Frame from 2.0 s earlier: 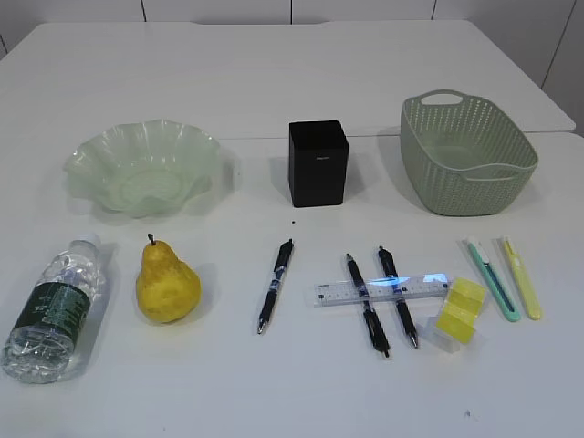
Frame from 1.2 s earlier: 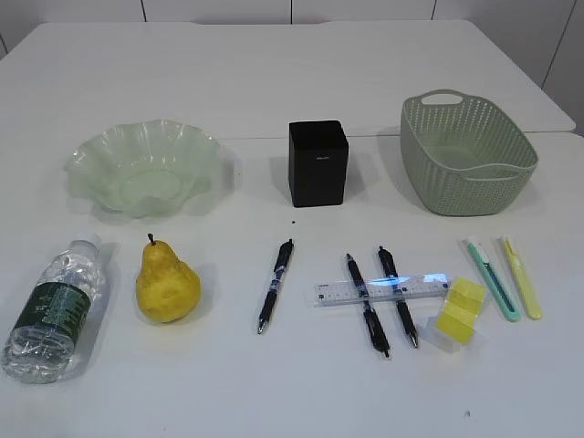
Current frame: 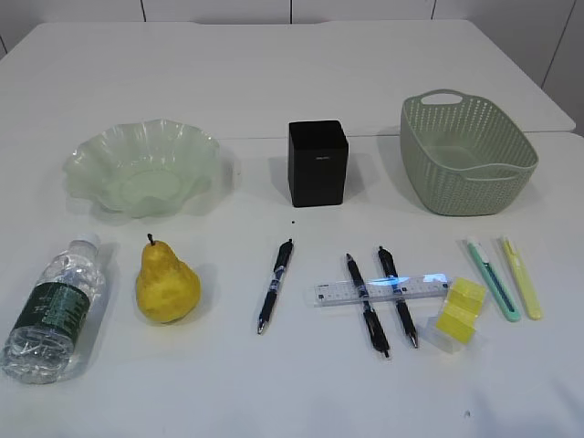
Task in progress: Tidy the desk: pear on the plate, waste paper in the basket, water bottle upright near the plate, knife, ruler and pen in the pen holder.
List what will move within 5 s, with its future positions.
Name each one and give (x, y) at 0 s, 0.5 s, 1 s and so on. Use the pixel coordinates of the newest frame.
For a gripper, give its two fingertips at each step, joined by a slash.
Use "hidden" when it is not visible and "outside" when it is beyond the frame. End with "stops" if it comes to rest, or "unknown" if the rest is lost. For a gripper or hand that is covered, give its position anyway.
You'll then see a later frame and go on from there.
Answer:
yellow pear: (167, 286) (167, 286) (167, 286) (167, 286) (167, 286) (167, 286) (167, 286) (167, 286) (167, 286) (162, 202) (153, 137)
robot's left gripper: outside outside outside (36, 145)/(82, 145) (114, 202)/(160, 205) (135, 235)/(179, 242) (141, 257)/(185, 264) (149, 261)/(181, 265) (154, 261)/(176, 264) (153, 187)/(173, 192) (134, 106)/(155, 110)
robot's right gripper: outside outside outside outside (581, 239)/outside (581, 240)/outside stops

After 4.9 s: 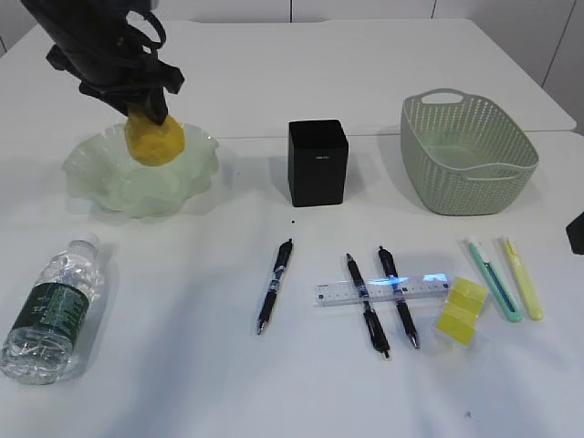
yellow pear: (153, 135) (150, 147) (138, 172) (142, 171) stops
robot's left gripper: (137, 109)/(158, 113) (134, 124)/(153, 127) (125, 152)/(144, 154) (122, 154)/(156, 157) (98, 72)/(143, 75) (58, 56)/(105, 60) outside/(50, 172) outside/(40, 265) outside/(39, 280) outside/(44, 272) outside/(45, 269)
robot's right gripper: (582, 242)/outside outside outside outside (582, 246)/outside (582, 245)/outside outside (532, 269)/outside (464, 298)/(503, 268) (451, 318)/(480, 292) (446, 339)/(472, 311)

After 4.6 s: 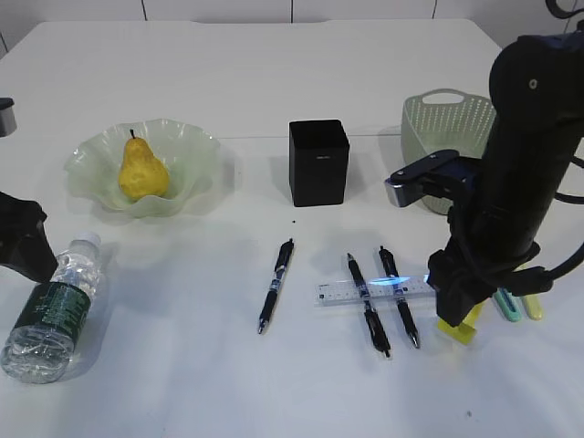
yellow and clear waste paper: (459, 313) (460, 315) (461, 317) (464, 317) (467, 317) (467, 295) (457, 190) (477, 125) (484, 120) (482, 159) (481, 176)
robot's left gripper: outside/(44, 271) outside/(45, 269) outside/(45, 269) outside/(45, 269) outside/(44, 269) outside/(44, 269) outside/(44, 269) outside/(45, 268) outside/(47, 262) stops
robot's right gripper: (450, 319)/(478, 293) (445, 337)/(471, 310) (439, 355)/(465, 329) (441, 349)/(454, 337) (449, 345)/(449, 344) (450, 314)/(450, 314) (446, 193)/(446, 193) (507, 97)/(507, 97) (469, 124)/(469, 124) (455, 145)/(485, 142) (448, 119)/(488, 117)

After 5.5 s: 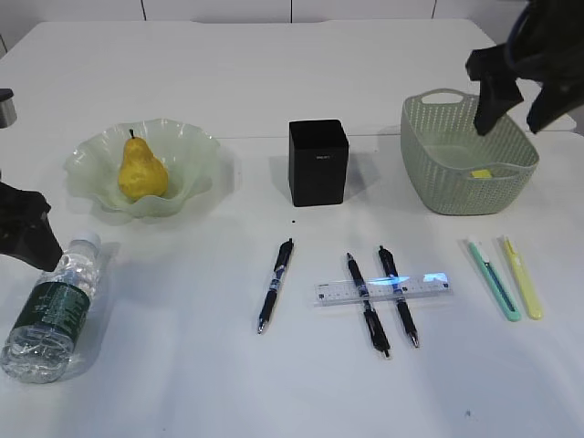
clear water bottle with green label: (54, 312) (54, 312) (54, 312) (54, 312) (54, 312) (54, 312) (54, 311) (53, 311) (45, 291) (30, 263) (21, 249)
robot's left gripper: outside/(50, 260) outside/(53, 237) (9, 268)/(63, 266) (40, 265)/(93, 262) (40, 284)/(93, 283) (46, 292)/(96, 291) (51, 291)/(91, 290) (52, 291)/(89, 290) (46, 292)/(81, 291) (24, 227)/(62, 228) (4, 228)/(42, 230)
robot's right gripper: (485, 132)/(531, 130) (546, 236)/outside (544, 222)/outside stops

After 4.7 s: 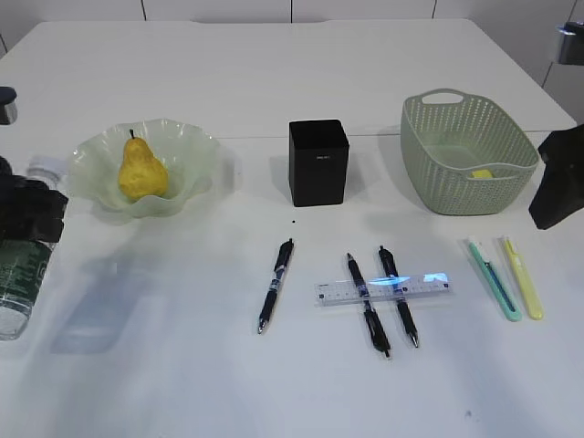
clear water bottle with green label: (22, 251) (20, 247) (27, 214) (50, 187) (96, 175) (151, 194) (166, 209) (172, 218) (165, 215) (157, 222) (151, 226)
robot's left gripper: (13, 229)/(51, 230) (11, 224)/(48, 227) (20, 205)/(56, 208) (22, 142)/(57, 146) (90, 160)/(120, 169) (161, 173)/(184, 187) (177, 201)/(198, 214) (167, 198)/(188, 209) (164, 198)/(187, 212) (163, 199)/(189, 215) (161, 218)/(190, 237)

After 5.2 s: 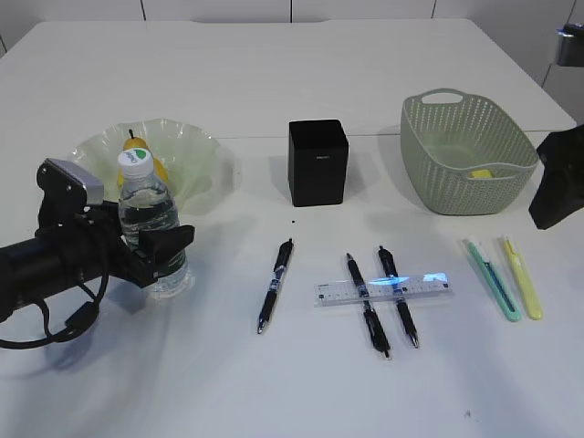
robot's left gripper: (160, 213)/(190, 232) (146, 152)/(180, 173) (76, 65)/(120, 78) outside/(13, 100) outside outside outside outside stops
robot's right gripper: (542, 219)/outside (543, 219)/outside (544, 219)/outside (545, 219)/outside (545, 218)/outside (536, 222)/outside (502, 223)/(548, 216) (471, 230)/(512, 224) (464, 254)/(503, 248) (458, 258)/(496, 252) (463, 263)/(489, 259)

